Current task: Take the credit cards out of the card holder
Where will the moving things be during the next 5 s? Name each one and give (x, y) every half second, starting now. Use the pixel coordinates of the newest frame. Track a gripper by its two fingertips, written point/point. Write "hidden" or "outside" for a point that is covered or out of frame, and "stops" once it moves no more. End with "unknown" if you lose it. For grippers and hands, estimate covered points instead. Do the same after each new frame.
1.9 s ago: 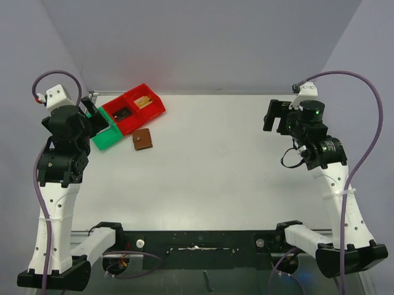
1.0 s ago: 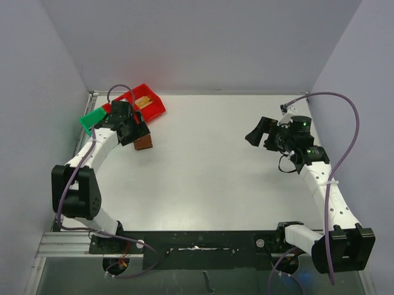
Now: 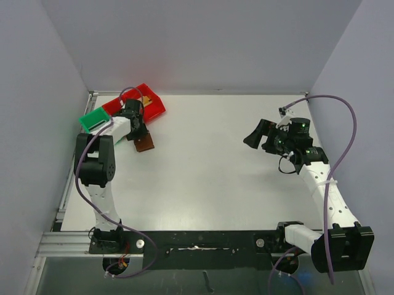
brown leather card holder: (143, 141) (172, 159) (197, 175) (197, 175) (198, 175) (200, 175) (201, 176) (214, 181) (225, 191) (226, 197) (226, 197)
green and red three-bin tray: (123, 117) (123, 117) (123, 117) (123, 117) (123, 117) (123, 117) (122, 117) (136, 121) (165, 131) (185, 138) (191, 141)
robot's left gripper: (138, 138)/(144, 136) (176, 159)/(183, 159) (148, 137)/(159, 132) (122, 119)/(132, 112) (125, 113)/(135, 106) (133, 109)/(142, 103) (137, 114)/(140, 112) (149, 122)/(152, 121) (178, 135)/(182, 134) (199, 143)/(203, 143) (206, 147)/(210, 147)
robot's right gripper: (245, 140)/(261, 145) (243, 147)/(259, 153) (223, 156)/(239, 161) (194, 163)/(212, 163) (191, 173)/(210, 171) (191, 174)/(210, 171) (195, 176)/(213, 173) (207, 179)/(225, 178) (219, 193)/(237, 192) (221, 203)/(238, 204) (221, 206)/(237, 206)

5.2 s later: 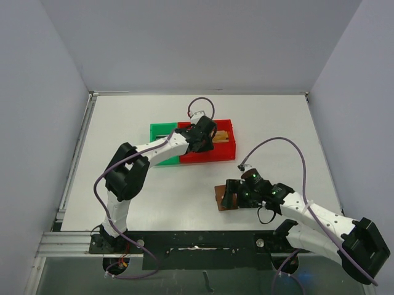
green and red three-bin tray: (193, 143) (194, 143) (194, 143) (194, 143) (194, 143) (194, 143) (194, 143) (196, 145) (198, 147) (199, 149) (200, 151)
robot's left gripper: (207, 148)/(211, 147) (207, 152)/(214, 150) (202, 148)/(213, 146) (181, 168)/(193, 164) (170, 181)/(182, 177) (168, 181)/(180, 176) (167, 182)/(179, 176) (168, 182)/(180, 177) (170, 183)/(182, 178) stops
robot's right gripper: (222, 204)/(237, 205) (230, 188)/(244, 192) (227, 192)/(237, 194) (218, 185)/(231, 185) (207, 149)/(221, 149) (205, 146)/(218, 146) (207, 146)/(219, 146) (209, 150)/(214, 150) (211, 157)/(215, 157) stops

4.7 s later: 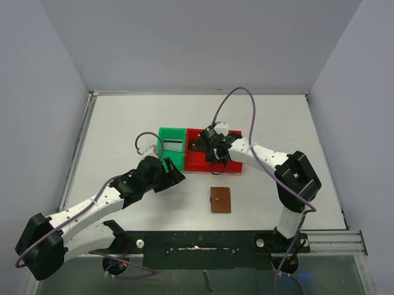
brown leather card holder: (220, 200) (220, 200) (220, 200) (220, 200) (220, 200) (220, 200) (220, 200) (218, 200) (213, 200) stops
robot's left gripper: (172, 182)/(184, 177) (173, 183)/(184, 177) (173, 183)/(184, 178) (172, 183)/(184, 177) (172, 182)/(184, 177) (175, 182)/(187, 177) (191, 186)/(202, 183) (207, 192)/(216, 192) (209, 195)/(215, 196) (200, 197)/(210, 198) (203, 197)/(209, 198)
robot's right gripper: (211, 160)/(215, 160) (209, 156)/(216, 157) (212, 154)/(216, 154) (214, 153)/(220, 153) (210, 152)/(220, 152) (217, 163)/(232, 164) (221, 190)/(232, 194) (222, 196)/(227, 199) (220, 197)/(223, 199) (219, 196)/(223, 198) (216, 195)/(219, 197)

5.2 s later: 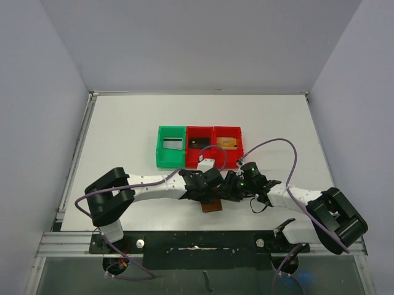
robot's left gripper: (203, 197)/(208, 198) (204, 198)/(209, 198) (206, 200)/(210, 200) (206, 199)/(210, 199) (204, 198)/(210, 197) (204, 195)/(214, 194) (206, 197)/(213, 197) (204, 196)/(209, 196) (194, 197)/(201, 197) (203, 200)/(207, 200) (203, 199)/(206, 198)

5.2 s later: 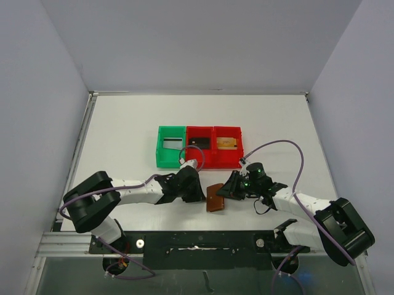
brown leather card holder: (215, 197) (215, 198) (214, 196) (213, 194) (212, 192) (213, 192) (212, 193) (212, 193) (211, 194) (206, 196) (203, 197)
robot's left gripper: (204, 199)/(205, 198) (204, 197)/(204, 197) (204, 192)/(204, 192) (204, 190)/(204, 190) (205, 188)/(205, 188) (203, 188)/(203, 188) (201, 187)/(201, 187) (201, 188)/(201, 188) (203, 186)/(203, 186) (183, 197)/(183, 197) (180, 200)/(180, 200)
robot's right gripper: (217, 194)/(218, 194) (216, 193)/(223, 196) (216, 189)/(227, 192) (206, 189)/(220, 193) (208, 187)/(220, 189) (215, 186)/(221, 187) (222, 187)/(230, 190) (217, 178)/(227, 180) (212, 182)/(219, 184) (213, 188)/(219, 190) (206, 192)/(211, 193)

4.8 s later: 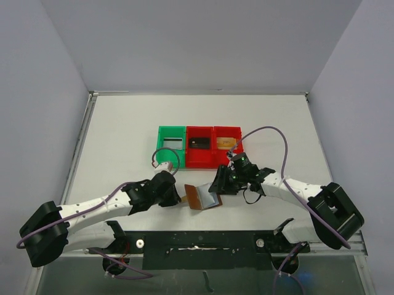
robot's left gripper: (180, 200)/(180, 200) (181, 199)/(181, 199) (177, 197)/(177, 197) (175, 196)/(181, 193) (176, 196)/(183, 190) (184, 202)/(193, 198) (185, 194)/(197, 191) (189, 195)/(195, 195) (190, 197)/(190, 197) stops
robot's right gripper: (209, 191)/(215, 192) (200, 190)/(204, 191) (191, 188)/(196, 190) (188, 189)/(195, 192) (187, 188)/(195, 193) (185, 186)/(194, 191) (185, 186)/(194, 191) (185, 187)/(195, 191) (187, 186)/(197, 189) (190, 185)/(193, 186) (188, 190)/(190, 191)

